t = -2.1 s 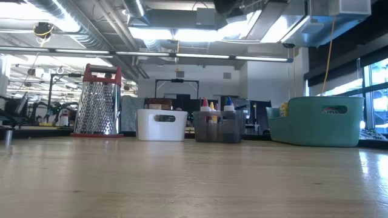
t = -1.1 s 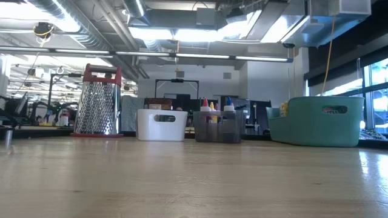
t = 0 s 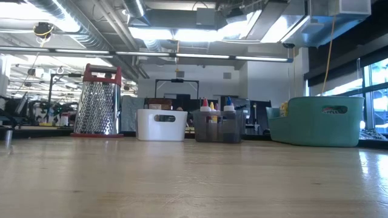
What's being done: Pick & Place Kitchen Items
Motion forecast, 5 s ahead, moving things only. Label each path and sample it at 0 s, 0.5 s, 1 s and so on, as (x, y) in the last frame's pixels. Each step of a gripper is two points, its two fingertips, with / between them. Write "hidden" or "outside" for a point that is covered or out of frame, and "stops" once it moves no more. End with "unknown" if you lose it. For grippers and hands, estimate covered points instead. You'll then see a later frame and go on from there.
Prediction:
yellow squeeze bottle: hidden hidden hidden hidden hidden (124, 0) (130, 1) (129, 1) (131, 2) (149, 12) (207, 45)
robot's right gripper: outside outside outside outside outside outside outside outside outside outside (235, 53)/(240, 55)

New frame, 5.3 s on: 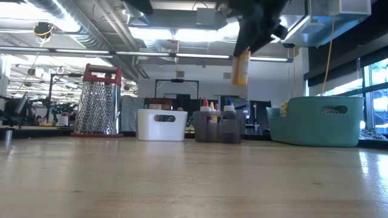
yellow squeeze bottle: (241, 64) (239, 82) (230, 107) (233, 114) (235, 119) stops
robot's left gripper: (151, 13)/outside (133, 40)/(122, 36) (118, 47)/(110, 46) (99, 82)/(88, 81) (106, 86)/(95, 85) (106, 84)/(94, 82) (109, 40)/(101, 36) (112, 19)/(110, 13) (111, 25)/(111, 25) (113, 32)/(113, 32) (112, 56)/(112, 55)
robot's right gripper: (237, 52)/(243, 54) (233, 71)/(239, 73) (225, 95)/(231, 96) (221, 108)/(227, 110) (216, 107)/(227, 110) (209, 88)/(219, 92) (229, 48)/(235, 54) outside/(264, 9) outside (324, 16)/(320, 19) (320, 53)/(320, 54)

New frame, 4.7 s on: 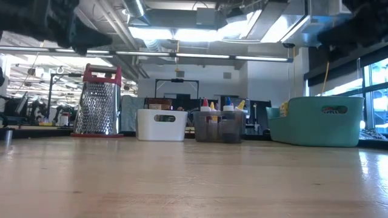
robot's left gripper: (113, 40)/(113, 40) (110, 62)/(110, 62) (104, 84)/(104, 84) (102, 87)/(102, 87) (101, 87)/(101, 87) (103, 76)/(102, 76) (102, 48)/(101, 48) stops
robot's right gripper: (323, 30)/(321, 31) (323, 60)/(322, 60) (321, 69)/(320, 69) (312, 79)/(312, 79) (312, 78)/(312, 78) (316, 76)/(315, 76) (317, 76)/(317, 76) (317, 76)/(317, 76) (317, 72)/(317, 72) (320, 39)/(320, 40) (321, 35)/(321, 35)

